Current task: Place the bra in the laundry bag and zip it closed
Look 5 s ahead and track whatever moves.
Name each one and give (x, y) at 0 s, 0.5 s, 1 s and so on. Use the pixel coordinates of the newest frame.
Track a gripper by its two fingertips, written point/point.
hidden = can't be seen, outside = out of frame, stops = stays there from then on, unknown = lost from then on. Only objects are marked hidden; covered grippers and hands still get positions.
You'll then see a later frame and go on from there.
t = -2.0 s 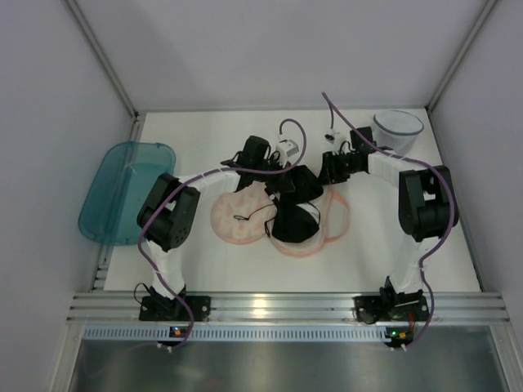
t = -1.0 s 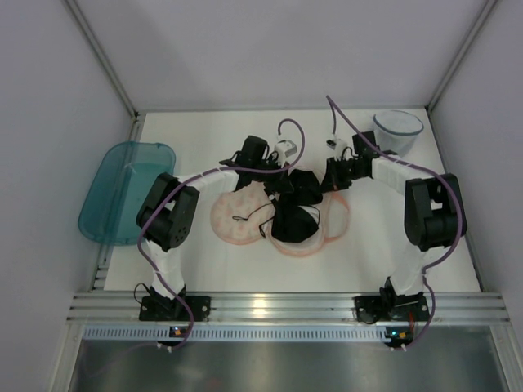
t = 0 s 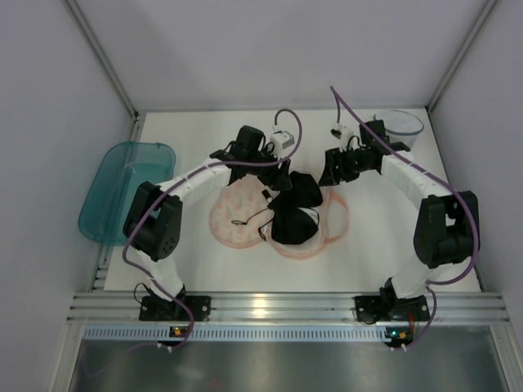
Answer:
robot's left gripper: (282, 178)/(291, 186) (210, 179)/(222, 180) (207, 215)/(216, 214) (211, 219)/(217, 218) (213, 215)/(222, 213) (215, 215)/(223, 213) (215, 215)/(222, 212) (214, 215)/(222, 212) (215, 215)/(220, 213) (216, 196)/(216, 196) (256, 190)/(256, 190)
robot's right gripper: (319, 185)/(330, 181) (328, 189)/(348, 179) (349, 196)/(370, 190) (338, 204)/(351, 197) (260, 226)/(264, 217) (256, 241)/(260, 232) (261, 240)/(263, 236) (256, 232)/(256, 232) (257, 220)/(268, 208) (289, 169)/(311, 157) (350, 201)/(362, 201)

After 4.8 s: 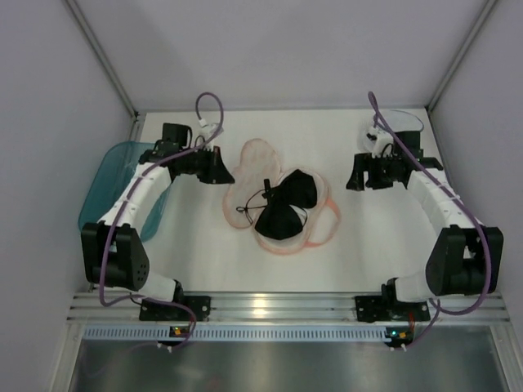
black bra: (286, 205) (289, 209) (292, 213) (289, 214) (285, 214) hidden (286, 208) (281, 217) (278, 223) (279, 221) (281, 218)
pink patterned laundry bag: (278, 202) (292, 213) (293, 218) (288, 217) (283, 215) (288, 212) (288, 211) (282, 217) (279, 222) (279, 220) (282, 217)
robot's left gripper: (234, 181)/(234, 181) (287, 214)/(287, 214) (299, 243)/(299, 243) (275, 240)/(275, 241) (270, 210)/(271, 225) (253, 258)/(252, 269) (245, 243)/(246, 254) (239, 198)/(245, 206) (226, 191)/(236, 196) (236, 216)/(239, 216) (251, 196)/(251, 196)
robot's right gripper: (346, 187)/(364, 184) (349, 214)/(353, 214) (345, 218)/(346, 218) (356, 194)/(358, 194) (352, 162)/(357, 162) (292, 158)/(299, 155) (286, 173)/(292, 171) (303, 207)/(307, 207) (306, 209)/(311, 207) (294, 188)/(301, 186) (284, 190)/(294, 185)

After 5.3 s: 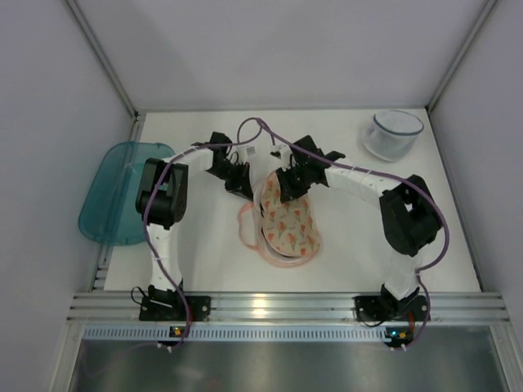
black bra: (283, 221) (275, 225) (272, 223) (270, 221) hidden hidden hidden hidden hidden hidden hidden
pink patterned laundry bag: (284, 221) (273, 223) (271, 221) (270, 218) (269, 215) (268, 212) (269, 212) (268, 212) (271, 210) (277, 208) (277, 210)
robot's left gripper: (254, 199)/(254, 199) (256, 194)/(257, 193) (222, 178)/(225, 178) (260, 199)/(263, 200) (293, 231)/(293, 241) (292, 260)/(286, 268) (286, 250)/(279, 259) (279, 250)/(278, 251) (278, 252)/(278, 252) (280, 255)/(280, 255) (282, 256)/(282, 256)
robot's right gripper: (281, 201)/(283, 200) (269, 213)/(272, 212) (269, 211)/(272, 211) (270, 207)/(273, 207) (270, 205)/(274, 206) (270, 203)/(273, 203) (270, 203)/(273, 203) (270, 202)/(273, 203) (266, 198)/(280, 199) (304, 188)/(322, 189) (311, 220)/(323, 227)

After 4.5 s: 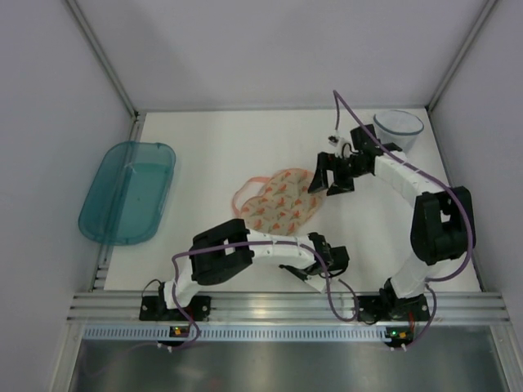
pink patterned laundry bag: (277, 207) (277, 211) (276, 213) (273, 219) (264, 233) (266, 228) (266, 228) (263, 226) (262, 229) (261, 226) (258, 223)
robot's left gripper: (280, 255)/(280, 255) (282, 256)/(282, 256) (290, 259)/(290, 259) (285, 271)/(285, 271) (289, 274)/(289, 274) (297, 264)/(297, 264) (300, 266)/(300, 266) (288, 281)/(288, 281) (307, 266)/(307, 266) (313, 254)/(313, 254) (306, 263)/(306, 263)
robot's right gripper: (308, 192)/(326, 194) (310, 220)/(322, 227) (306, 227)/(308, 228) (308, 214)/(308, 214) (306, 215)/(316, 220) (301, 221)/(309, 227) (290, 230)/(291, 230) (288, 220)/(288, 220) (296, 210)/(305, 214) (299, 231)/(306, 237) (299, 229)/(299, 229)

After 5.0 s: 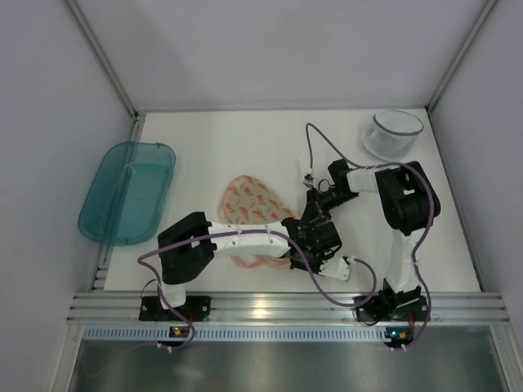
pink patterned laundry bag: (258, 223) (259, 231) (260, 231) (259, 235) (267, 243) (271, 244) (273, 243) (278, 243) (284, 238) (283, 237) (279, 227)
robot's left gripper: (304, 265)/(304, 265) (309, 269)/(309, 269) (313, 250)/(313, 250) (307, 256)/(307, 256) (311, 257)/(311, 257) (320, 243)/(320, 243) (314, 249)/(314, 249) (311, 258)/(311, 258) (317, 242)/(317, 242) (317, 247)/(317, 247) (306, 276)/(306, 276)
robot's right gripper: (299, 228)/(299, 228) (298, 216)/(307, 220) (307, 227)/(315, 233) (304, 227)/(304, 227) (302, 214)/(313, 220) (312, 222)/(321, 231) (309, 222)/(309, 222) (304, 208)/(313, 213) (306, 226)/(313, 232) (301, 232)/(301, 232) (293, 213)/(303, 219)

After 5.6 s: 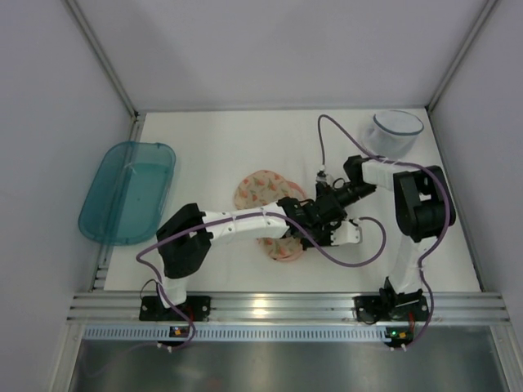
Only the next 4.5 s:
pink patterned laundry bag: (273, 215) (268, 221) (262, 229) (262, 227) (260, 225) (261, 226) (278, 216) (295, 197) (308, 163) (315, 145)
robot's left gripper: (316, 243)/(316, 243) (312, 251)/(312, 251) (315, 252)/(315, 252) (317, 241)/(317, 241) (318, 241)/(318, 241) (301, 262)/(301, 262) (295, 258)/(293, 270) (269, 179)/(282, 203) (247, 173)/(266, 190) (236, 182)/(256, 193)
robot's right gripper: (309, 225)/(318, 231) (306, 222)/(306, 222) (302, 217)/(311, 222) (310, 226)/(318, 232) (306, 235)/(306, 235) (308, 233)/(308, 233) (311, 230)/(311, 230) (333, 212)/(333, 213) (333, 183)/(333, 183) (318, 166)/(323, 177)

